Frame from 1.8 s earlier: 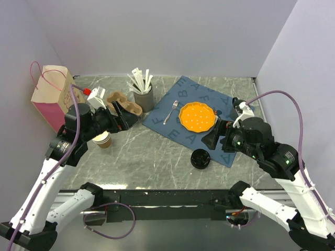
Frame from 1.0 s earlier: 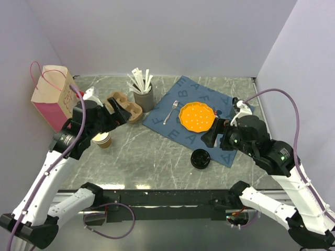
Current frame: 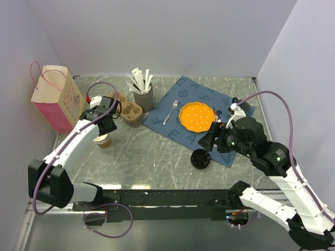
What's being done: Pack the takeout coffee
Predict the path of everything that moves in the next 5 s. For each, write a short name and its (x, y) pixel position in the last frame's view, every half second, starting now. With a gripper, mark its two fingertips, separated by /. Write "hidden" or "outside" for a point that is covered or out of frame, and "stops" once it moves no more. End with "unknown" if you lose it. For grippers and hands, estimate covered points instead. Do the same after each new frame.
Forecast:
brown paper cup: (102, 139) (100, 141) (98, 140) (99, 138) (99, 137) (102, 137) (105, 136) (108, 134) (113, 139) (114, 143) (116, 143)
stack of paper cups: (103, 140) (101, 142) (99, 142) (101, 140) (101, 139) (104, 140) (106, 139) (109, 137) (117, 142) (118, 146) (120, 145)
robot's left gripper: (102, 132)/(108, 129) (106, 132)/(106, 132) (104, 129)/(104, 129) (104, 130)/(104, 130) (103, 127)/(103, 127) (104, 128)/(104, 128) (107, 124)/(107, 124) (114, 125)/(114, 125) (117, 134)/(117, 134) stops
robot's right gripper: (199, 141)/(214, 141) (199, 141)/(214, 141) (197, 140)/(212, 140) (196, 140)/(211, 140) (195, 140)/(210, 140) (193, 139)/(208, 139) (192, 139)/(207, 139) (187, 135)/(201, 136) (146, 132)/(154, 135) (127, 129)/(133, 133) (125, 131)/(131, 134)

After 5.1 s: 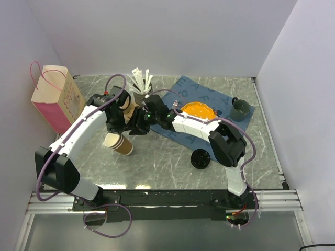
brown paper cup: (117, 143) (115, 143) (114, 142) (113, 141) (112, 140) (112, 140) (113, 138) (114, 136) (114, 134) (111, 128) (112, 119)
stack of paper cups: (121, 145) (119, 145) (117, 145) (115, 144) (115, 143) (116, 142) (117, 140) (118, 138) (120, 136) (122, 133) (126, 132)
robot's left gripper: (120, 134)/(120, 134) (120, 133)/(120, 133) (120, 133)/(120, 133) (119, 132)/(119, 132) (117, 131)/(117, 131) (117, 132)/(117, 132) (118, 130)/(118, 130) (119, 129)/(119, 129) (119, 132)/(119, 132) (114, 122)/(114, 122) (115, 113)/(115, 113)
robot's right gripper: (123, 130)/(129, 134) (122, 133)/(127, 136) (122, 133)/(127, 135) (122, 135)/(127, 137) (123, 136)/(127, 139) (119, 135)/(124, 138) (118, 137)/(123, 140) (120, 137)/(124, 139) (123, 138)/(128, 140) (122, 131)/(127, 133) (134, 126)/(139, 128)

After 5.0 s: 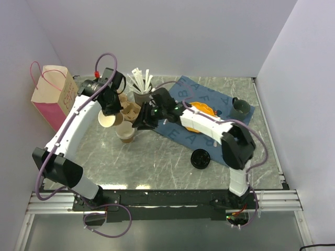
brown paper cup: (110, 119) (133, 116) (151, 143) (160, 156) (163, 156) stops
stack of paper cups: (126, 132) (126, 133) (126, 133) (126, 133) (126, 133) (126, 133) (112, 132) (100, 134) (97, 134) stops
robot's left gripper: (115, 114)/(115, 114) (138, 112)/(138, 112) (158, 143)/(158, 143) (157, 152)/(167, 155) (132, 127)/(142, 126) (129, 130)/(137, 130) (119, 132)/(122, 132) (100, 134)/(107, 132) (98, 118)/(116, 113) (122, 120)/(140, 117) (115, 127)/(133, 123)
robot's right gripper: (133, 126)/(138, 128) (170, 131)/(176, 131) (200, 140)/(207, 142) (205, 142)/(212, 144) (206, 143)/(213, 144) (207, 144)/(214, 146) (207, 144)/(214, 145) (207, 143)/(215, 144) (204, 141)/(213, 142) (199, 148)/(208, 147) (190, 152)/(199, 153)

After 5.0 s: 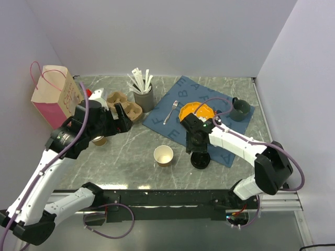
black cup lid: (200, 159) (200, 159) (201, 157) (199, 150) (181, 129) (175, 121) (173, 120) (173, 119) (173, 119) (173, 120) (171, 126)
robot's left gripper: (114, 126)/(132, 123) (112, 128)/(130, 124) (113, 127)/(131, 125) (116, 126)/(134, 124) (138, 118)/(149, 114) (152, 115)/(156, 109) (160, 118)/(162, 113) (167, 121)/(169, 117) (170, 120)/(171, 117) (170, 122)/(170, 121) (168, 122)/(168, 122)
robot's right gripper: (190, 153)/(199, 153) (190, 154)/(197, 154) (193, 153)/(195, 154) (192, 148)/(194, 148) (178, 128)/(179, 128) (177, 126)/(177, 125) (177, 124)/(177, 123) (176, 124)/(176, 123) (175, 125)/(175, 123) (175, 125)/(175, 124) (180, 135)/(183, 124)

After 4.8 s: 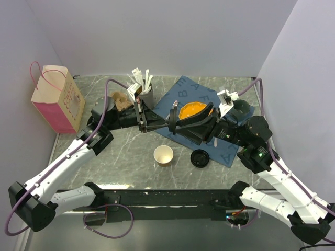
black cup lid: (173, 120) (166, 137) (164, 147) (167, 153) (164, 152) stops
robot's left gripper: (169, 123)/(169, 123) (157, 125)/(157, 125) (152, 148)/(152, 148) (159, 152)/(159, 152) (157, 151)/(157, 151) (155, 153)/(155, 153) (151, 153)/(159, 152) (144, 149)/(156, 145) (151, 150)/(163, 147) (152, 153)/(161, 151) (154, 152)/(162, 151)
robot's right gripper: (176, 128)/(177, 122) (192, 139)/(203, 133) (196, 146)/(211, 143) (199, 149)/(214, 145) (200, 150)/(215, 145) (200, 150)/(215, 146) (200, 151)/(214, 146) (178, 145)/(190, 144) (174, 147)/(182, 148) (171, 149)/(177, 149) (170, 151)/(172, 151)

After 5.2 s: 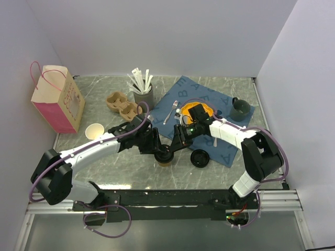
robot's left gripper: (154, 153)/(163, 151) (155, 152)/(163, 151) (155, 152)/(164, 150) (155, 153)/(163, 151) (155, 153)/(163, 151) (153, 152)/(165, 149) (149, 148)/(161, 145) (147, 154)/(156, 152) (149, 153)/(157, 151) (147, 147)/(155, 145) (145, 155)/(152, 153)
robot's right gripper: (170, 151)/(172, 151) (172, 148)/(176, 148) (173, 149)/(175, 149) (173, 151)/(174, 151) (173, 151)/(175, 151) (173, 147)/(179, 148) (167, 146)/(176, 146) (166, 153)/(173, 152) stops

